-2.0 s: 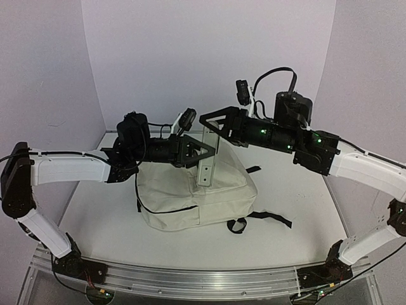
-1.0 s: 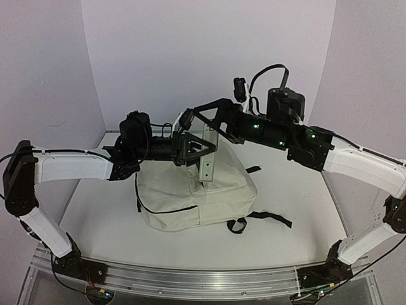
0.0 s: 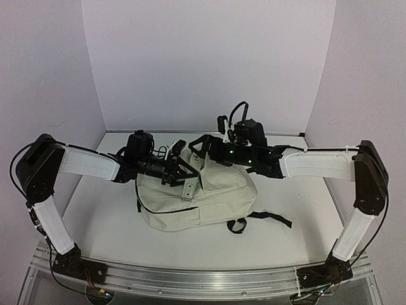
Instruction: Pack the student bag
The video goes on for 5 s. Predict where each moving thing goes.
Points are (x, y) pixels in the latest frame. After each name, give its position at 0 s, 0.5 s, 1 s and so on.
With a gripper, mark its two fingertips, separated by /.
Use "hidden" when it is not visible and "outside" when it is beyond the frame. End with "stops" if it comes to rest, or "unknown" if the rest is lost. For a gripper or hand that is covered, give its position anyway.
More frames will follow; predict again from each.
white game remote: (193, 177) (184, 174) (165, 166) (162, 164) (179, 168) (191, 169) (200, 170) (206, 168) stops
robot's left gripper: (195, 179)/(198, 174) (185, 174)/(189, 169) (159, 161)/(163, 155) (155, 165)/(159, 158) (173, 169)/(178, 163) (191, 176)/(195, 169) (202, 179)/(206, 171) (207, 168)/(210, 161) (208, 164)/(211, 157) (204, 165)/(212, 153) (193, 167)/(202, 158)
robot's right gripper: (190, 146)/(208, 153) (200, 138)/(219, 146) (190, 162)/(218, 157) (205, 163)/(225, 158) (209, 158)/(209, 158) stops

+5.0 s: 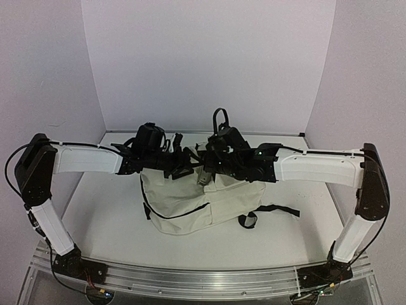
white game remote: (208, 166) (208, 166) (208, 167) (204, 168) (197, 170) (194, 175) (192, 176) (191, 176) (193, 175) hidden hidden
cream backpack: (200, 186) (200, 186) (200, 186) (199, 186) (194, 188) (191, 191) (190, 191) (190, 191) (191, 191) (195, 191) (196, 191)
robot's left gripper: (193, 170)/(203, 163) (200, 179)/(205, 175) (208, 168)/(211, 166) (202, 167)/(211, 160) (193, 170)/(205, 161) (188, 174)/(201, 169) (176, 173)/(189, 167) (173, 190)/(184, 183) (184, 189)/(190, 183) (198, 181)/(202, 175) (213, 176)/(218, 167)
robot's right gripper: (211, 159)/(211, 159) (211, 159)/(211, 159) (211, 161)/(211, 161) (210, 157)/(210, 157) (206, 157)/(206, 157) (204, 161)/(204, 161) (204, 162)/(204, 162) (203, 162)/(203, 162) (203, 163)/(203, 163) (204, 164)/(204, 164) (208, 163)/(208, 163)

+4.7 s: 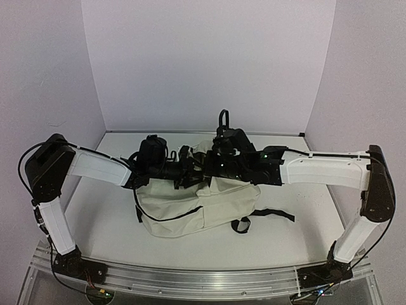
cream backpack: (196, 191) (196, 191) (196, 192) (197, 192) (197, 193) (198, 195) (203, 202) (203, 204) (204, 200) (206, 196) (208, 191)
robot's left gripper: (206, 177)/(209, 171) (211, 176)/(218, 166) (192, 174)/(206, 163) (168, 151)/(181, 140) (186, 147)/(199, 138) (184, 160)/(196, 151) (190, 176)/(202, 166) (178, 168)/(191, 156) (183, 174)/(195, 163) (184, 173)/(197, 161) (172, 164)/(179, 155)
robot's right gripper: (205, 163)/(205, 163) (209, 162)/(210, 162) (211, 162)/(211, 162) (206, 173)/(206, 173) (198, 183)/(205, 184) (203, 168)/(222, 169) (233, 171)/(255, 178) (240, 178)/(252, 186) (239, 163)/(239, 163) (227, 145)/(230, 146) (233, 138)/(250, 143)

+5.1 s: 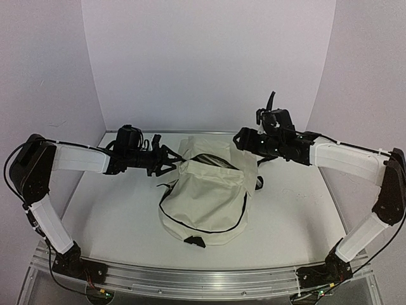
robot's left gripper: (175, 166)/(181, 158) (181, 162)/(184, 157) (182, 159)/(182, 159) (180, 146)/(180, 146) (190, 143)/(190, 143) (189, 143)/(189, 143) (187, 143)/(187, 143) (185, 142)/(185, 142) (186, 142)/(186, 142) (170, 148)/(179, 140) (173, 167)/(180, 161)
robot's right gripper: (235, 139)/(252, 145) (236, 143)/(254, 149) (238, 142)/(255, 148) (240, 139)/(257, 146) (212, 140)/(223, 141) (192, 150)/(199, 149) (186, 146)/(191, 145) (187, 150)/(191, 149) (186, 152)/(186, 152) (190, 153)/(190, 153) (190, 152)/(190, 152)

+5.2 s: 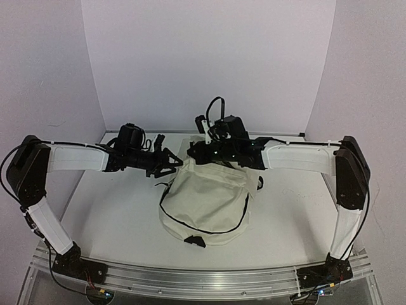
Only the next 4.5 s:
cream backpack: (208, 190) (209, 190) (211, 189) (210, 189) (207, 189) (200, 186) (197, 186) stops
robot's left gripper: (175, 169)/(182, 163) (181, 169)/(187, 162) (186, 163)/(187, 162) (184, 163)/(185, 162) (177, 162)/(178, 161) (169, 160)/(169, 159) (167, 159)/(167, 158) (149, 159)/(157, 150) (117, 151)/(130, 138) (84, 153)/(101, 141)
robot's right gripper: (190, 152)/(190, 152) (191, 151)/(191, 151) (200, 151)/(200, 151) (212, 153)/(212, 153) (224, 155)/(224, 155) (235, 160)/(235, 160) (234, 162)/(234, 162) (237, 156)/(244, 158) (258, 143)/(275, 149) (298, 133)/(318, 142)

